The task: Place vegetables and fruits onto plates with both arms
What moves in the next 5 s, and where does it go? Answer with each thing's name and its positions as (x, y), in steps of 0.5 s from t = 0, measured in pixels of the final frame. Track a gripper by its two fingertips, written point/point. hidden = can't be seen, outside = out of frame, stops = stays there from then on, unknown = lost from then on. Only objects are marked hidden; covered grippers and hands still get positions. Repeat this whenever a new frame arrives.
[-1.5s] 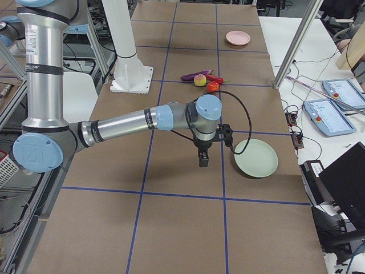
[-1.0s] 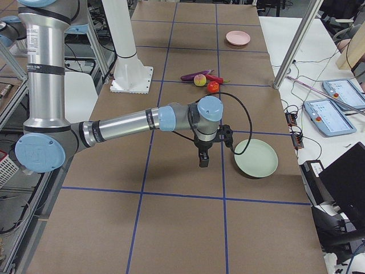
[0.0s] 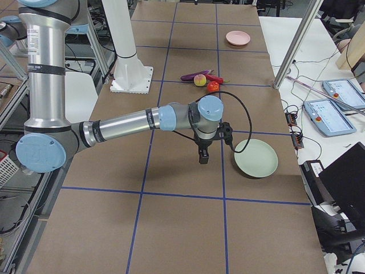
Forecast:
purple eggplant: (196, 75) (196, 75) (196, 75) (196, 75) (196, 75) (196, 75) (198, 72) (211, 56) (224, 41) (233, 34) (238, 35)
robot's left gripper: (197, 4)/(196, 6) (199, 22)/(200, 24) (200, 50)/(205, 55) (202, 63)/(208, 69) (203, 68)/(209, 74) (203, 71)/(208, 76) (205, 71)/(207, 74) (218, 53)/(220, 55) (234, 34)/(236, 36) (241, 25)/(244, 26) (243, 24)/(248, 25)
robot's right gripper: (199, 143)/(202, 161) (199, 141)/(202, 159) (198, 141)/(201, 158) (198, 140)/(201, 157) (198, 140)/(201, 157) (197, 140)/(200, 157) (198, 138)/(201, 155) (200, 129)/(202, 146) (199, 126)/(202, 142) stops

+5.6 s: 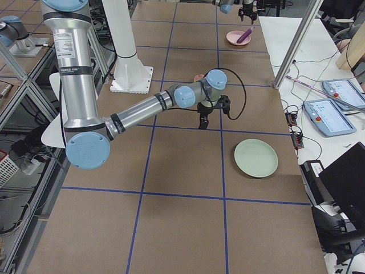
round red pomegranate: hidden hidden hidden (213, 87) (213, 87) (213, 87) (213, 87) (213, 86) (227, 92) (243, 104) (257, 142)
robot's left gripper: (241, 22)/(250, 25) (230, 31)/(238, 33) (220, 38)/(229, 40) (208, 45)/(217, 48) (207, 45)/(216, 49) (207, 45)/(216, 49) (207, 45)/(216, 49) (207, 45)/(216, 49) (206, 48)/(214, 52) (206, 57)/(211, 62) (211, 65)/(212, 72)
robot's right gripper: (199, 108)/(199, 122) (198, 89)/(196, 100) (208, 83)/(204, 94) (215, 82)/(211, 92) (216, 82)/(212, 93) (217, 80)/(212, 91) (216, 82)/(212, 91) (216, 82)/(212, 90) (223, 78)/(219, 86) (247, 98)/(245, 107) (260, 136)/(262, 145)

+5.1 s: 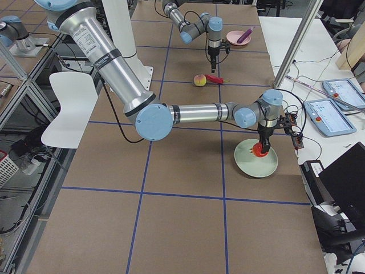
red chili pepper: (215, 79) (215, 79) (215, 80) (215, 81) (226, 67) (239, 44) (244, 29) (241, 29) (238, 31) (237, 34) (237, 35)
round red pomegranate: (260, 150) (258, 163) (257, 167) stops
robot's left gripper: (212, 65)/(213, 73) (216, 72)/(216, 80) (215, 76)/(215, 83) (212, 80)/(211, 84) (222, 70)/(222, 72) (237, 44)/(237, 46) (241, 30)/(242, 31) (238, 29)/(240, 31) (235, 35)/(238, 36) (231, 35)/(238, 38) (234, 28)/(243, 31)
robot's right gripper: (261, 142)/(263, 152) (260, 159)/(262, 169) (259, 156)/(262, 170) (260, 143)/(263, 156) (258, 130)/(261, 144) (255, 122)/(257, 136) (250, 114)/(251, 128) (246, 110)/(246, 124) (242, 103)/(242, 117) (239, 101)/(239, 115) (224, 88)/(220, 99)

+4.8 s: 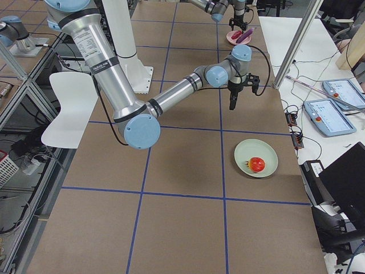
yellow-pink peach: hidden (200, 80) (200, 80) (200, 80) (200, 80) (200, 80) (202, 80) (208, 80) (213, 81) (221, 85) (242, 113)
robot's left gripper: (232, 31)/(241, 34) (234, 26)/(243, 29) (231, 25)/(240, 27) (231, 24)/(240, 26) (230, 23)/(239, 25) (229, 22)/(238, 25) (229, 23)/(238, 25) (229, 23)/(238, 25) (228, 22)/(237, 25) (226, 24)/(235, 27) (225, 25)/(234, 28)
robot's right gripper: (233, 96)/(231, 109) (213, 80)/(209, 91) (202, 72)/(196, 81) (203, 72)/(195, 81) (203, 74)/(194, 82) (204, 74)/(196, 82) (206, 75)/(198, 83) (207, 76)/(198, 84) (210, 75)/(202, 82) (236, 87)/(229, 95) (258, 114)/(253, 122)

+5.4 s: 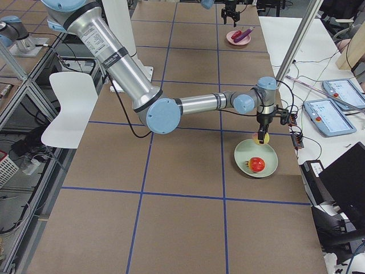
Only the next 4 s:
yellow-pink peach: (261, 138) (260, 149) stops
robot's left gripper: (225, 25)/(234, 28) (225, 24)/(232, 28) (223, 15)/(225, 20) (212, 6)/(211, 10) outside/(200, 4) outside/(194, 1) outside/(194, 1) outside/(194, 2) outside/(195, 3)
robot's right gripper: (265, 134)/(261, 144) (263, 140)/(261, 151) (253, 133)/(251, 146) (224, 126)/(222, 141) (202, 133)/(202, 150) (191, 144)/(192, 161) (188, 144)/(189, 162) stops

